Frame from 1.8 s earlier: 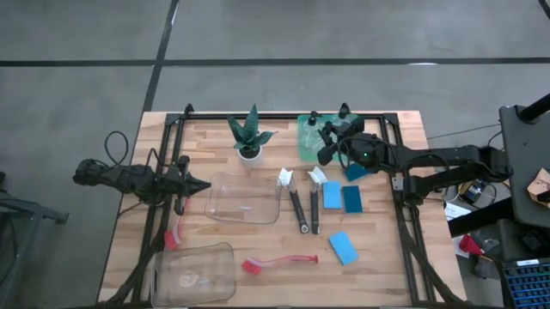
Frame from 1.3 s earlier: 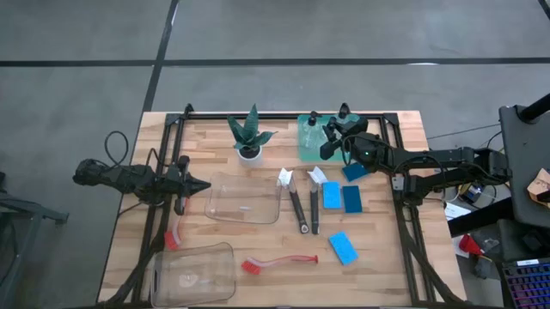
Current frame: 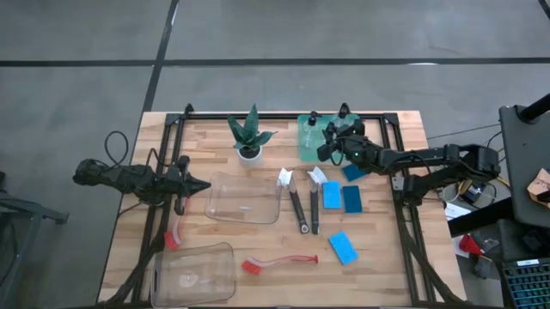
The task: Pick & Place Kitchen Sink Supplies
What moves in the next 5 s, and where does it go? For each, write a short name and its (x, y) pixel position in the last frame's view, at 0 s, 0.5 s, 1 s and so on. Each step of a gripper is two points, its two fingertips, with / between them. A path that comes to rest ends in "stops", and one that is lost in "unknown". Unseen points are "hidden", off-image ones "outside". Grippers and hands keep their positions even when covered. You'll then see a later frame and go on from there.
robot's right gripper: (323, 130)/(329, 127) (323, 130)/(332, 125) (322, 128)/(334, 121) (316, 145)/(326, 135) (311, 164)/(318, 152) (310, 172)/(315, 159) (309, 187)/(311, 174) (310, 204)/(311, 192) (311, 203)/(318, 195) (307, 203)/(317, 196) (311, 204)/(321, 197)

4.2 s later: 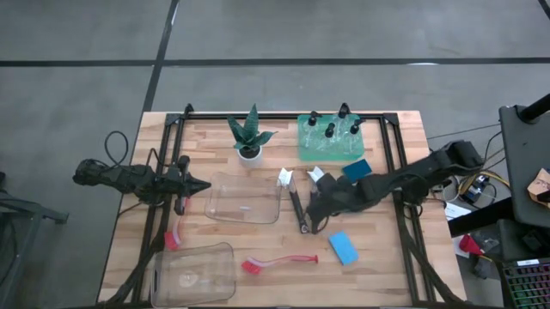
black-handled dish brush: (315, 200) (315, 200) (315, 200) (317, 200) (318, 198) (317, 197) (304, 188) (281, 190) (254, 201) (245, 201) (240, 201)
robot's right gripper: (310, 202)/(319, 195) (310, 202)/(319, 196) (311, 204)/(321, 198) (313, 204)/(321, 199) (314, 203)/(322, 198) (315, 200)/(319, 197) (313, 195)/(316, 191) (282, 195)/(282, 189) (257, 201)/(256, 196) (253, 198)/(251, 193) (244, 196)/(243, 191)

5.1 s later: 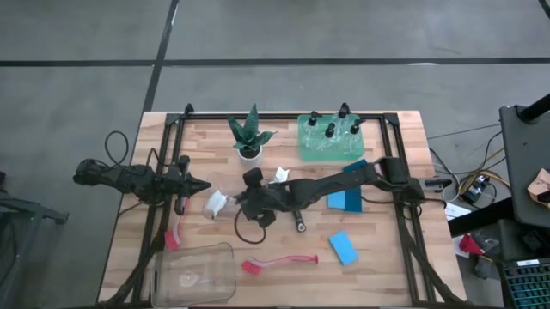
black-handled dish brush: (241, 202) (243, 195) (246, 190) (251, 191) (252, 199) (252, 202) (251, 201) (249, 201) stops
clear plastic bin: (241, 197) (244, 195) (247, 193) (250, 192) (252, 195) (253, 196) (251, 195) (249, 195) stops
robot's right gripper: (245, 197)/(244, 192) (247, 194)/(246, 189) (249, 187)/(249, 182) (253, 192)/(253, 185) (251, 202)/(249, 191) (268, 195)/(271, 183) (295, 206)/(301, 196) (291, 201)/(296, 195) (291, 186)/(295, 181) (299, 192)/(304, 185) (292, 207)/(302, 196)

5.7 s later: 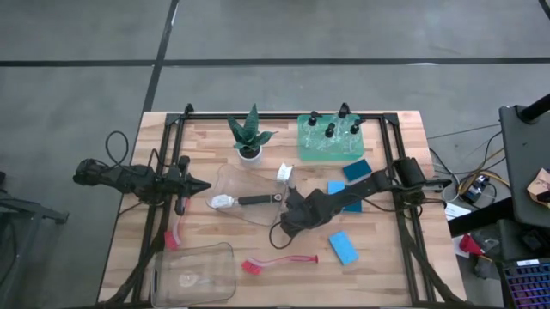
black-handled dish brush: (292, 196) (293, 185) (294, 174) (268, 188) (250, 194) (244, 201) (246, 191) (248, 184) stops
robot's right gripper: (293, 215)/(302, 206) (310, 208)/(314, 204) (317, 187)/(320, 182) (285, 193)/(286, 186) (268, 197)/(269, 190) (263, 200)/(263, 194) (263, 193)/(264, 186) (265, 191)/(266, 182) (264, 199)/(266, 184) (278, 252)/(275, 237) (282, 265)/(279, 251)

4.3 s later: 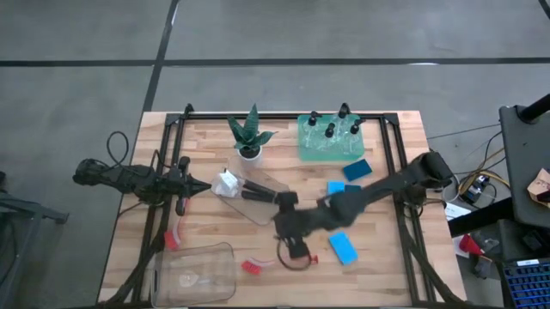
red dish brush: (278, 262) (278, 262) (278, 262) (278, 262) (270, 245) (253, 191) (250, 183) stops
robot's right gripper: (274, 235)/(272, 220) (281, 261)/(278, 246) (284, 266)/(281, 254) (283, 259)/(282, 257) (276, 241)/(276, 238) (259, 185)/(260, 182) (254, 183)/(255, 180) (254, 186)/(255, 180) (253, 204)/(252, 193) (268, 212)/(267, 211) (301, 212)/(301, 212)

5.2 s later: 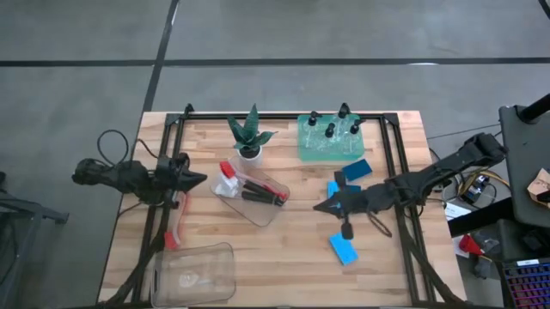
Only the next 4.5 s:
robot's left gripper: (206, 178)/(206, 178) (211, 172)/(211, 173) (200, 183)/(208, 188) (189, 204)/(199, 209) (190, 210)/(199, 216) (189, 212)/(200, 217) (190, 213)/(201, 216) (194, 215)/(206, 217) stops
robot's right gripper: (313, 208)/(313, 208) (327, 205)/(327, 205) (328, 207)/(328, 207) (330, 210)/(330, 210) stops

